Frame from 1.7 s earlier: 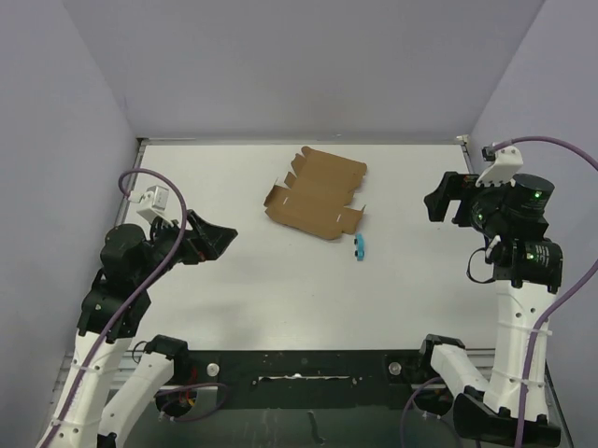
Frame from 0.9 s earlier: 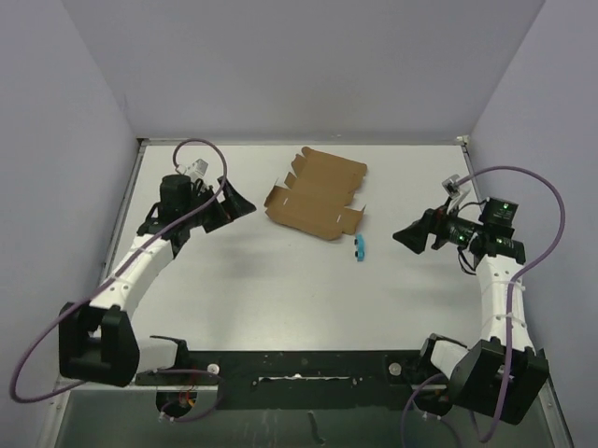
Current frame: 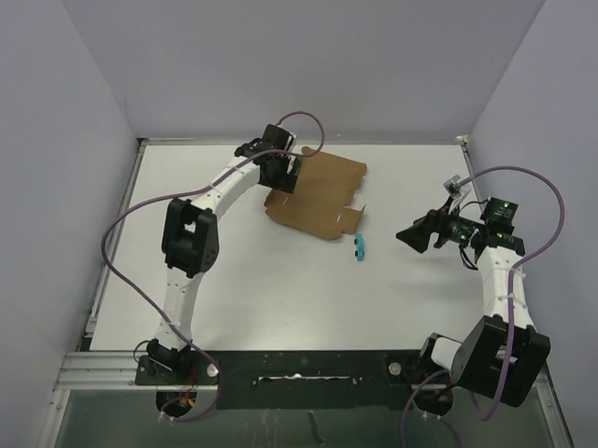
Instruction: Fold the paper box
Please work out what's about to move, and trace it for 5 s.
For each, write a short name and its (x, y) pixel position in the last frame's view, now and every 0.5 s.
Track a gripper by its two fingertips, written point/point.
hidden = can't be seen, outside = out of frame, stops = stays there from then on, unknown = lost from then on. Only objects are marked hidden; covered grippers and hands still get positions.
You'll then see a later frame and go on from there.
brown cardboard box: (316, 193) (314, 190) (300, 204) (291, 233) (295, 250) (303, 255) (312, 260) (324, 258) (326, 263) (327, 269) (326, 269)
robot's left gripper: (263, 184)/(287, 191) (266, 191)/(270, 193) (253, 212)/(255, 213) (239, 261)/(240, 260) (250, 277)/(251, 277) (255, 286)/(257, 285) (264, 290)/(266, 290) (278, 285)/(279, 284) (281, 286)/(283, 285) (247, 276)/(276, 267) (236, 254)/(257, 240)
robot's right gripper: (397, 234)/(414, 222) (397, 235)/(414, 222) (395, 234)/(411, 221) (373, 248)/(385, 231) (360, 260)/(375, 242) (364, 260)/(379, 244) (370, 261)/(384, 247) (374, 261)/(387, 250) (380, 260)/(383, 257) (385, 256)/(386, 255) (383, 255)/(384, 254)

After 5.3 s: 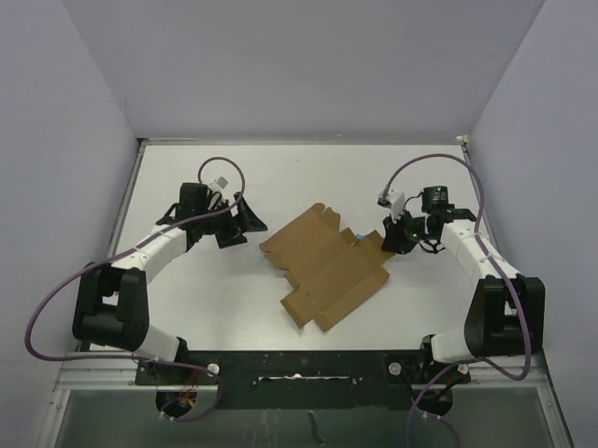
brown cardboard box: (325, 267) (318, 252) (311, 245) (307, 235) (306, 234) (301, 245) (299, 251) (300, 253) stops
robot's left gripper: (246, 240)/(266, 228) (252, 220)/(267, 217) (248, 212)/(260, 214) (254, 221)/(261, 225) (258, 222)/(259, 223) (259, 232)/(260, 233) (256, 239)/(257, 240) (257, 241)/(258, 242) (259, 243)/(259, 244) (263, 243)/(264, 245) (271, 230)/(272, 231)
robot's right gripper: (383, 248)/(384, 247) (381, 233)/(382, 231) (378, 219)/(379, 217) (377, 216)/(378, 214) (379, 216)/(380, 214) (371, 244)/(372, 239) (373, 247)/(379, 230) (362, 242)/(369, 220) (369, 225)/(371, 223) (369, 229)/(370, 228) (370, 235)/(372, 230)

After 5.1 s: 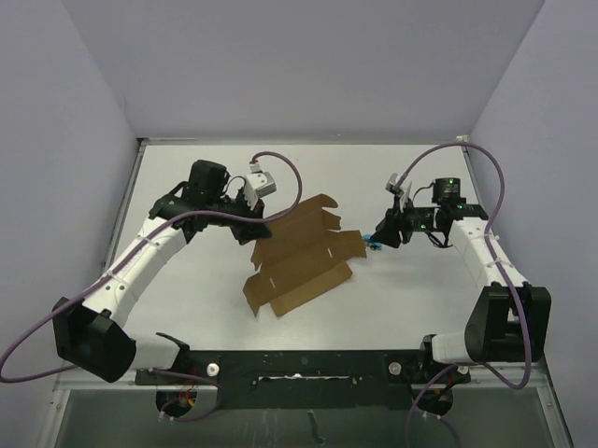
brown cardboard box: (302, 256) (302, 265) (309, 268) (313, 268) (315, 267) (316, 270) (298, 264) (296, 262) (296, 262) stops
robot's left gripper: (270, 233)/(271, 234) (271, 241)/(272, 242) (272, 243)/(273, 244) (276, 244)/(276, 246) (279, 245)/(279, 247) (279, 245)/(279, 247) (261, 245)/(262, 247) (258, 247)/(259, 248) (259, 248)/(260, 249) (260, 249)/(261, 250) (263, 252)/(264, 253)
robot's right gripper: (370, 238)/(375, 229) (359, 242)/(362, 228) (345, 244)/(346, 234) (340, 258)/(339, 243) (338, 253)/(337, 246) (339, 259)/(338, 247) (367, 253)/(371, 231) (357, 266)/(358, 265) (351, 266)/(352, 264) (343, 273)/(343, 271) (342, 282)/(342, 280)

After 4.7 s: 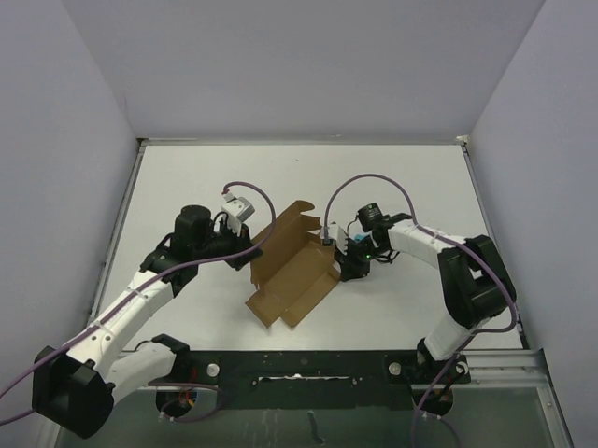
brown cardboard box: (292, 265) (292, 266) (297, 268) (296, 268) (295, 270) (296, 270) (298, 263) (296, 256) (294, 246) (293, 247) (295, 262)
robot's left gripper: (261, 250)/(262, 251) (262, 252)/(264, 253) (262, 252)/(263, 253) (262, 252)/(263, 253) (262, 252)/(263, 253) (262, 252)/(263, 253) (263, 242)/(264, 244) (264, 239)/(265, 240) (266, 225)/(267, 226) (273, 243)/(274, 244) (273, 250)/(274, 251)
robot's right gripper: (341, 279)/(342, 278) (342, 282)/(342, 279) (350, 258)/(350, 257) (346, 267)/(347, 265) (341, 285)/(341, 284) (346, 274)/(347, 270) (359, 247)/(367, 227) (350, 240)/(355, 230) (351, 234)/(351, 232) (348, 241)/(349, 239) (345, 257)/(346, 252)

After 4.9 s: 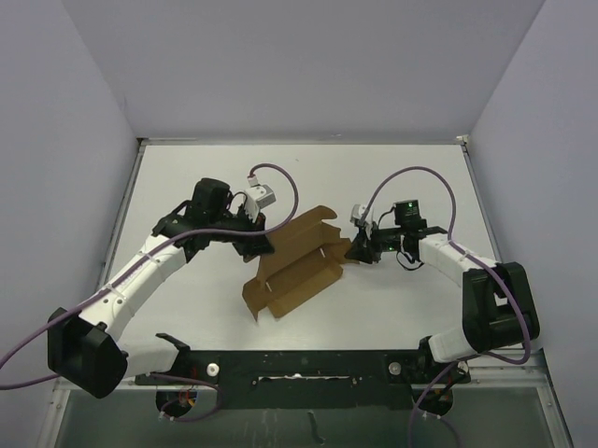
brown cardboard box: (294, 260) (301, 274) (299, 257) (282, 237) (271, 240) (264, 244) stops
robot's left gripper: (273, 249)/(274, 250) (273, 251)/(274, 252) (267, 234)/(268, 235) (267, 239)/(268, 241) (256, 238)/(257, 239) (247, 236)/(248, 237) (247, 242)/(248, 243) (250, 247)/(251, 248) (251, 250)/(252, 252) (252, 252)/(253, 253) (248, 247)/(249, 248)
robot's right gripper: (345, 255)/(346, 251) (347, 253)/(348, 236) (367, 232)/(371, 225) (362, 230)/(367, 223) (348, 222)/(352, 215) (326, 204)/(329, 195) (306, 224)/(308, 214) (309, 242)/(310, 229) (309, 243)/(310, 228) (305, 249)/(307, 231) (298, 243)/(302, 223)

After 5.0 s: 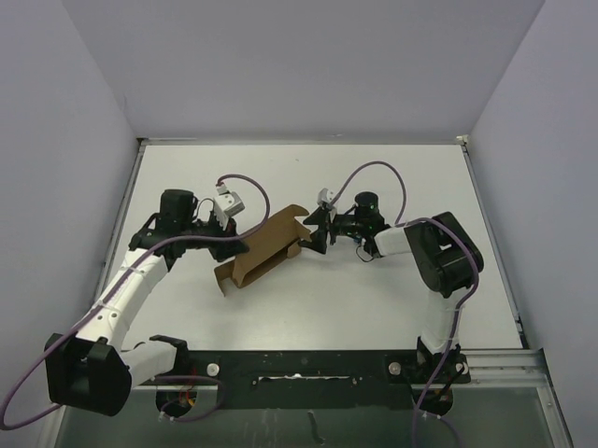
brown cardboard box: (263, 246) (262, 244) (266, 246) (289, 258) (311, 269) (316, 273) (323, 272) (324, 272) (323, 265) stops
robot's left gripper: (248, 247)/(249, 249) (248, 245)/(248, 247) (248, 243)/(249, 244) (248, 234)/(251, 234) (274, 256)/(283, 256) (284, 262)/(285, 262) (288, 259)/(289, 259) (289, 258)/(290, 258) (291, 252)/(292, 252) (293, 245)/(294, 245) (293, 237)/(294, 238)
robot's right gripper: (298, 243)/(302, 223) (291, 246)/(294, 232) (292, 236)/(292, 235) (310, 227)/(310, 226) (343, 257)/(343, 256) (352, 257)/(352, 255) (353, 260)/(354, 256) (356, 259)/(357, 257) (356, 260)/(359, 253) (358, 251)/(367, 237) (361, 243)/(372, 215)

